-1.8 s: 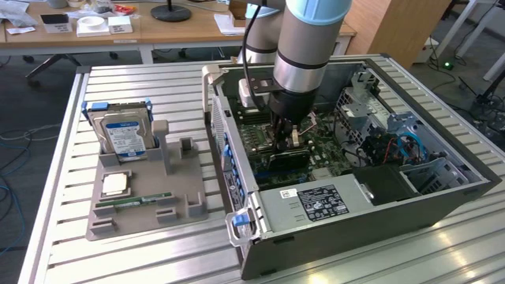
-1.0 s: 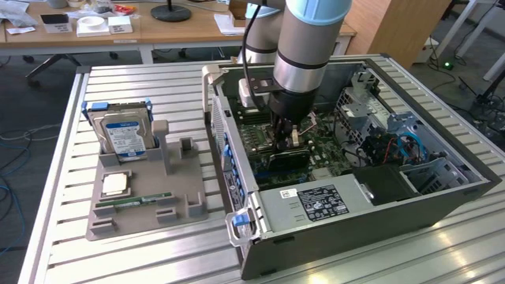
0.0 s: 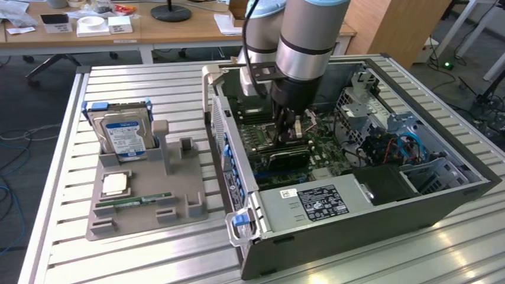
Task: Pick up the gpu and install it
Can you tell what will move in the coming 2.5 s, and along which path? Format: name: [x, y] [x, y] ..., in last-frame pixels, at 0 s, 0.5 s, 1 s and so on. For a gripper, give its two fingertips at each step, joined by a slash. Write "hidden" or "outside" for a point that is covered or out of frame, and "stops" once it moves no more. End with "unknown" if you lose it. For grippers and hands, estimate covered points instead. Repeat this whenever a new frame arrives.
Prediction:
gripper: [279, 143]/[279, 143] [281, 138]/[281, 138] [282, 133]/[282, 133] [283, 129]/[283, 129] stops

